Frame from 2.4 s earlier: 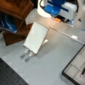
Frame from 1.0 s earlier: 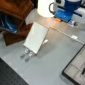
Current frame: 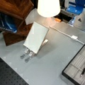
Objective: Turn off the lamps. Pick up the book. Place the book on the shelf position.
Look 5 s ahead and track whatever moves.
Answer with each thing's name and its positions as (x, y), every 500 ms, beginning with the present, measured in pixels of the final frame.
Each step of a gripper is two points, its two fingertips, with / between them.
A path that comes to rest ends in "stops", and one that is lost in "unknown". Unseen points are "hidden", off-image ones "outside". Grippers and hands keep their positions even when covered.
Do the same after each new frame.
gripper: (74, 15)/outside (78, 15)/outside (78, 14)/outside (78, 15)/outside (77, 16)/outside (78, 18)/(84, 21) (80, 21)/(81, 21) (80, 25)/(80, 25) (80, 29)/(80, 29) (79, 30)/(79, 30) (78, 33)/(78, 33)

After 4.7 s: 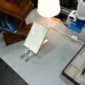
gripper: (79, 32)/(79, 32) (78, 34)/(78, 34) (77, 38)/(77, 38) (77, 38)/(77, 38) (78, 37)/(78, 37) (78, 34)/(78, 34) (78, 30)/(78, 30) (78, 28)/(78, 28) (76, 25)/(81, 28) (74, 24)/(84, 28) (71, 22)/(81, 28)

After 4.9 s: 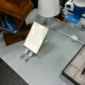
gripper: (72, 22)/(82, 27) (65, 23)/(75, 29) (58, 21)/(68, 28) (52, 20)/(61, 28) (49, 23)/(58, 31) (47, 26)/(54, 34) (45, 29)/(52, 36) (45, 28)/(51, 35) (45, 31)/(51, 37) (45, 31)/(51, 37) (46, 32)/(48, 35)

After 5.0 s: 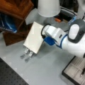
white book: (36, 38) (36, 38) (36, 38) (36, 38) (36, 38) (36, 38) (36, 38) (35, 37) (35, 37) (34, 37) (34, 32)
gripper: (46, 32)/(48, 35) (47, 34)/(47, 34) (47, 34)/(47, 34) (45, 32)/(48, 36) (43, 30)/(49, 37) (43, 31)/(48, 37) (42, 30)/(47, 36) (42, 31)/(46, 35) (43, 32)/(44, 33) (42, 32)/(43, 32) (42, 28)/(42, 28)

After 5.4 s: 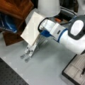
white book: (34, 28) (35, 22) (37, 15) (39, 8) (35, 3) (33, 0) (31, 0) (30, 0) (29, 0) (29, 0) (28, 0)
gripper: (43, 23)/(43, 24) (45, 17)/(45, 17) (48, 8)/(48, 8) (51, 1)/(51, 1) outside outside outside outside outside outside outside

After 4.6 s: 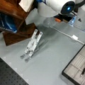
white book: (29, 0) (28, 0) (27, 1) (26, 2) (25, 3) stops
gripper: outside outside outside outside outside outside outside outside/(49, 3) (46, 1)/(55, 11) (45, 12)/(55, 22) (43, 17)/(53, 26)

